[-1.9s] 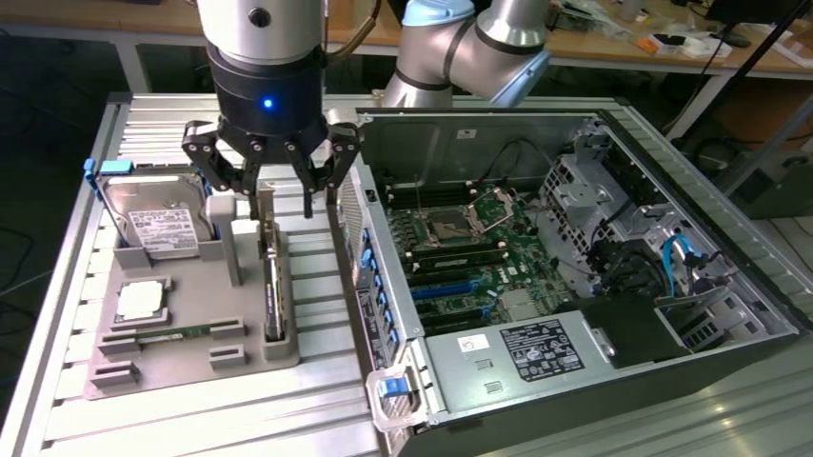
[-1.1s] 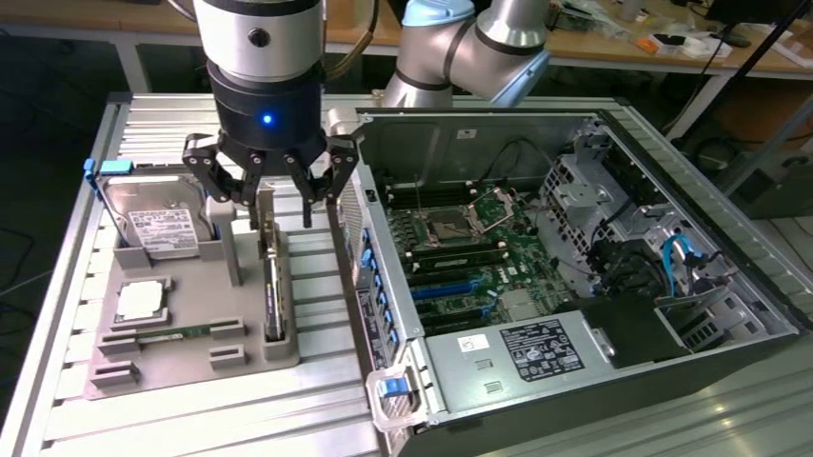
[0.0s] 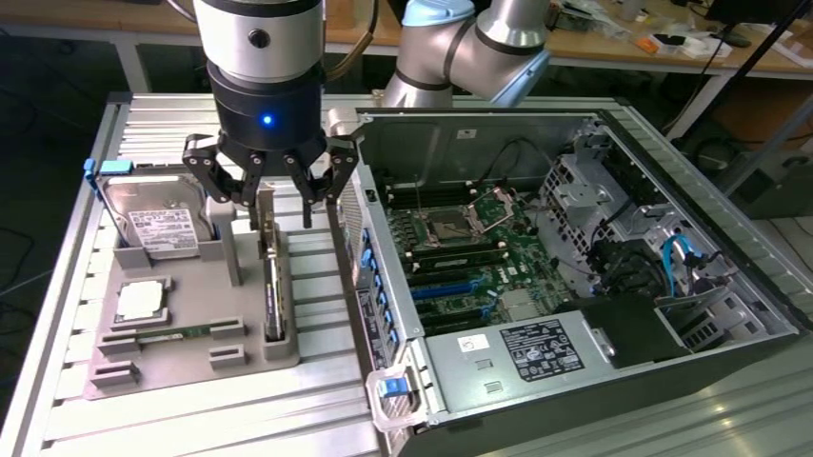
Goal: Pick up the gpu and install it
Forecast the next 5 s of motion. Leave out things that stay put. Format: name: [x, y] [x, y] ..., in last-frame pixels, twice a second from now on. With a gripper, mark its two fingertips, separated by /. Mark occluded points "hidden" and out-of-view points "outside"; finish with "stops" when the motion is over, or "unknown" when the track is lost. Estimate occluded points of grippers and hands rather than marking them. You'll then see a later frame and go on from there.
gripper: [306, 220]/[260, 222] [306, 221]/[260, 223] [306, 224]/[261, 226] [306, 226]/[261, 228] [306, 228]/[261, 230] [306, 230]/[261, 232] [306, 230]/[262, 232] [306, 232]/[262, 234] [306, 232]/[262, 234] [306, 235]/[262, 237] [306, 240]/[262, 242]

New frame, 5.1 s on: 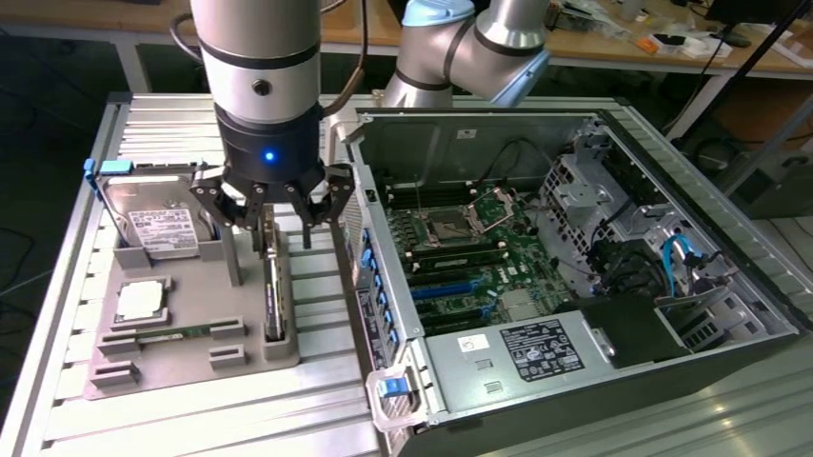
gripper: [306, 241]/[262, 243] [304, 246]/[262, 249] [302, 252]/[260, 254] [296, 257]/[254, 260] [295, 262]/[253, 265] [294, 267]/[253, 270] [294, 272]/[254, 275] [294, 275]/[254, 278] [294, 275]/[254, 278] [288, 277]/[261, 279] [285, 277]/[264, 279]

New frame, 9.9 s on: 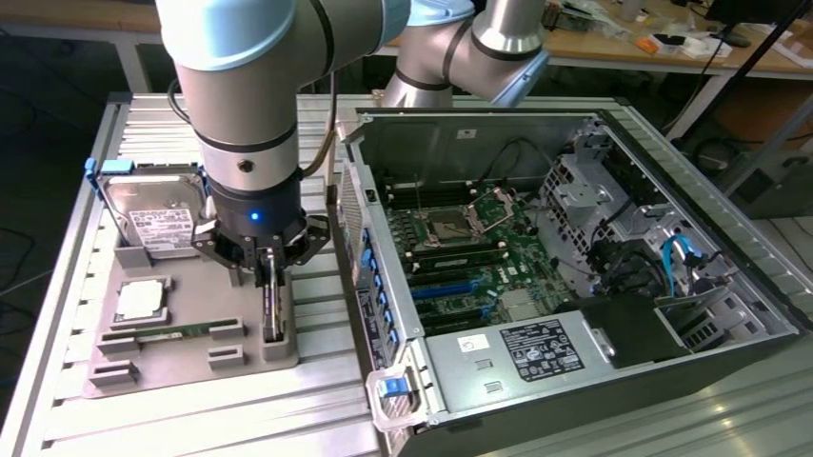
graphics card: [271, 279] [271, 279] [271, 279] [271, 279] [271, 279] [270, 277] [269, 273] [268, 270] [267, 263] [266, 256] [265, 247]
gripper: [281, 278]/[266, 279] [281, 278]/[266, 279] [281, 278]/[266, 279] [281, 278]/[266, 279] [281, 278]/[266, 279] [281, 277]/[266, 278] [280, 272]/[265, 273] [280, 266]/[264, 267] [279, 259]/[263, 260] [278, 250]/[261, 251] [277, 241]/[260, 242]

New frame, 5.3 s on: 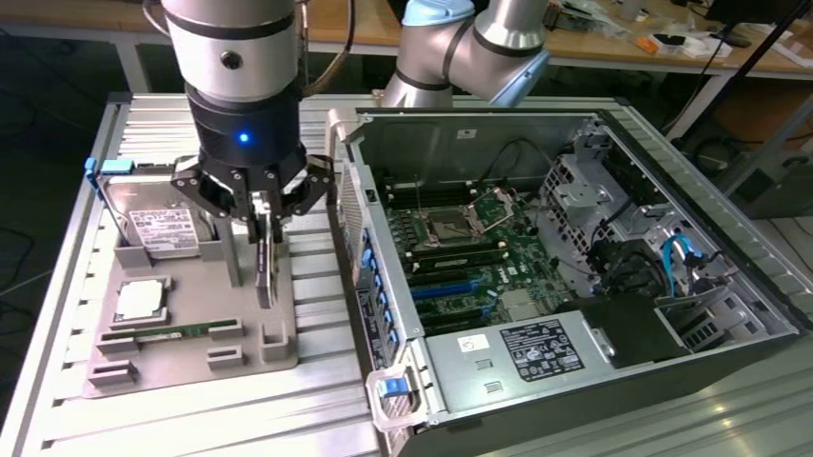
graphics card: [264, 242] [263, 232] [262, 223] [261, 212] [260, 202] [258, 191] [258, 184] [262, 182] [275, 182] [293, 182] [319, 180]
gripper: [277, 235]/[259, 236] [276, 224]/[258, 225] [275, 214]/[256, 215] [274, 204]/[254, 205] [273, 194]/[253, 195] [272, 183]/[251, 184] [270, 171]/[249, 172] [271, 171]/[249, 171] [286, 170]/[265, 170] [308, 169]/[288, 169] [329, 168]/[309, 168]

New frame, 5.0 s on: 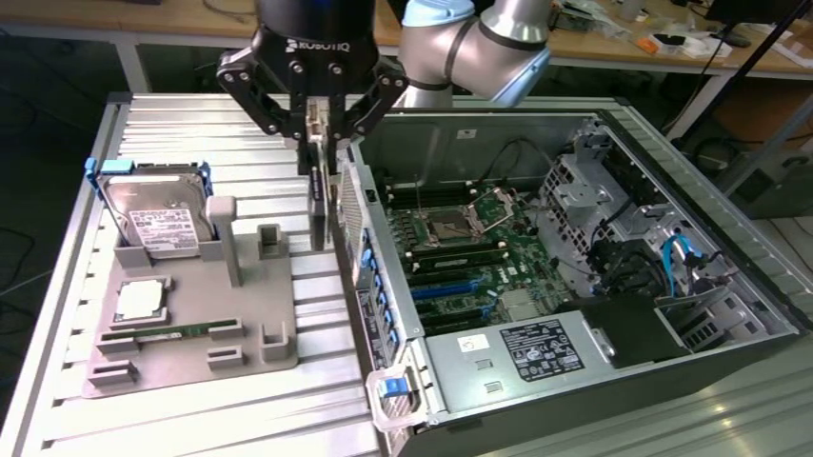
graphics card: [319, 180] [340, 180] [355, 180] [370, 179] [384, 179] [399, 179] [411, 179] [426, 179] [436, 179] [445, 179] [452, 179]
gripper: [329, 168]/[309, 168] [347, 167]/[327, 167] [364, 166]/[345, 166] [378, 165]/[359, 166] [392, 165]/[374, 165] [408, 164]/[390, 164] [420, 163]/[402, 163] [434, 163]/[417, 163] [444, 162]/[427, 162] [453, 161]/[436, 162] [460, 161]/[443, 161]

